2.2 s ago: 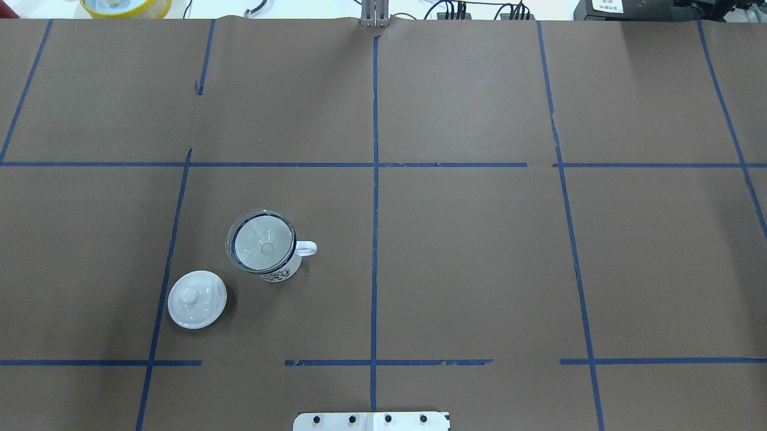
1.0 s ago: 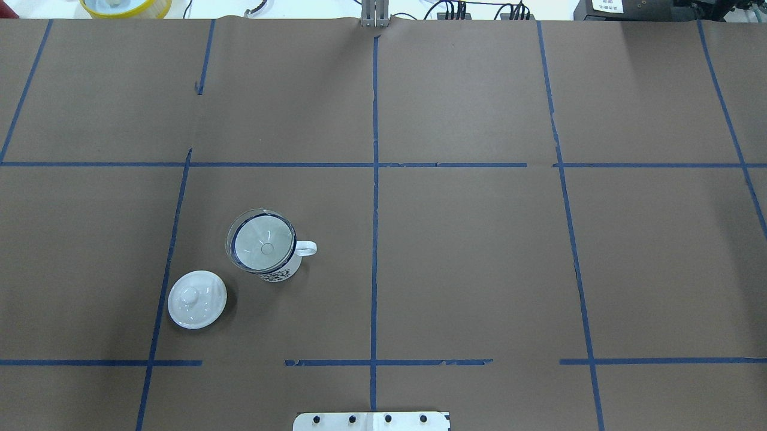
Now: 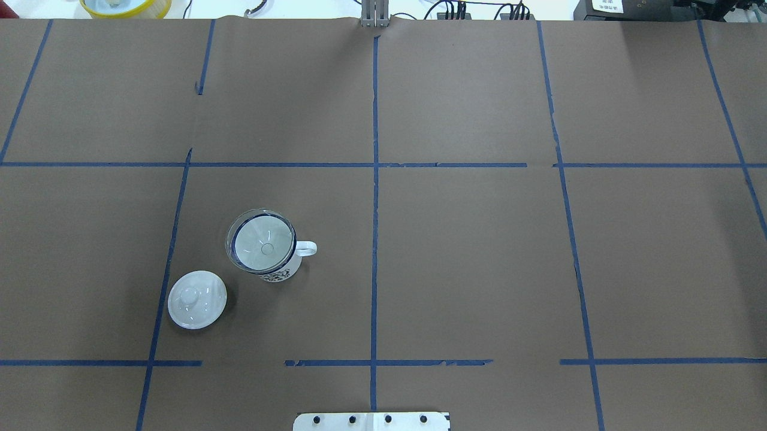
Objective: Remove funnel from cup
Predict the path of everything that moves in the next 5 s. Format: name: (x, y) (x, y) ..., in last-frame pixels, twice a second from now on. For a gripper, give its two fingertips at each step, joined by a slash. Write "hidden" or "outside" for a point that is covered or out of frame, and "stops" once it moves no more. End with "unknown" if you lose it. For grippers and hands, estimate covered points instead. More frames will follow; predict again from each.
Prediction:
clear glass funnel: (261, 242) (261, 242) (261, 242) (261, 242) (261, 242) (261, 241) (259, 226) (254, 167) (262, 115) (260, 97) (262, 102)
robot's left gripper: outside (107, 166)/(155, 138) (204, 183)/(253, 155) (245, 223)/(290, 199) (265, 237)/(305, 216) (281, 236)/(298, 227) (290, 212)/(292, 211) (279, 164)/(281, 163) (284, 87)/(286, 86) (268, 68)/(269, 67) (264, 80)/(264, 79)

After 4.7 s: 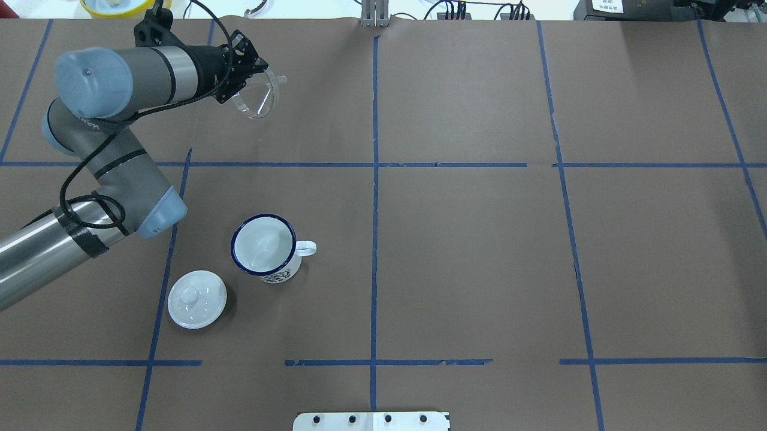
clear glass funnel: (258, 93) (264, 106) (265, 115) (264, 120) stops
robot's left gripper: (262, 70)/(263, 68) (265, 85)/(266, 84) (270, 102)/(270, 100) (265, 115)/(271, 101) (257, 125)/(272, 90) (192, 166)/(221, 134) (125, 260)/(165, 230) (140, 302)/(182, 273) (169, 294)/(207, 268) (175, 307)/(210, 283) (181, 310)/(204, 293)

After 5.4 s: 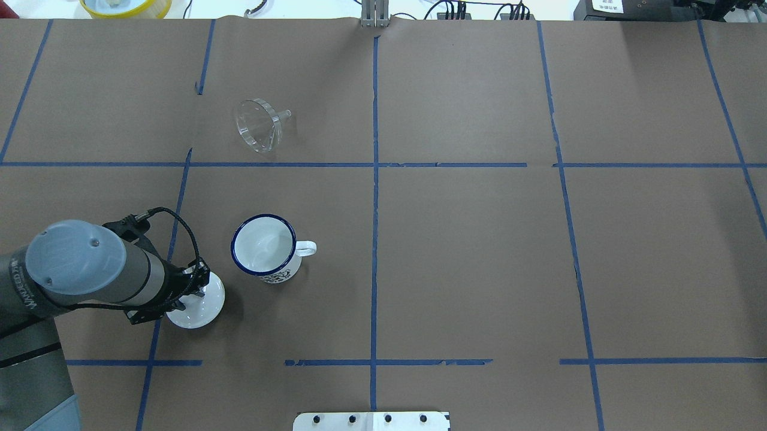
white lid with knob: (195, 298) (178, 294) (212, 274) (245, 263) (256, 257) (261, 252) (263, 245) stops
robot's left gripper: (183, 305)/(200, 294) (159, 301)/(177, 288) (200, 280)/(218, 266) (236, 269)/(254, 256) (250, 262)/(268, 251) (251, 254)/(269, 244) (254, 248)/(272, 237) stops

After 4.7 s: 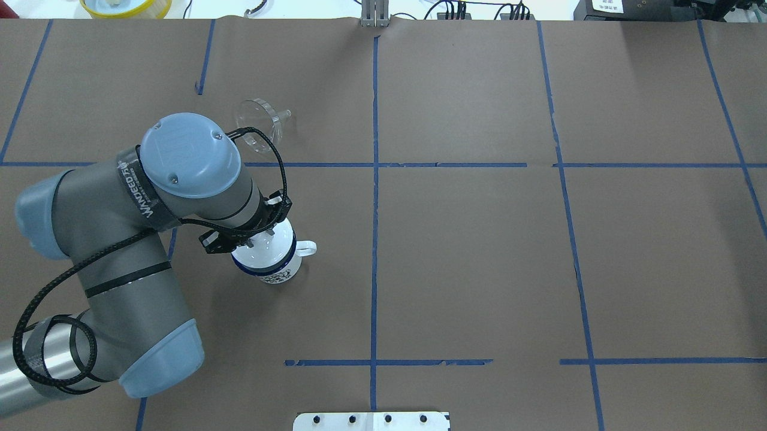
robot's left gripper: (251, 242)/(269, 232) (251, 243)/(268, 233) (252, 243)/(270, 233) (242, 248)/(278, 227) (227, 234)/(274, 209) (97, 163)/(153, 154) outside outside outside outside outside

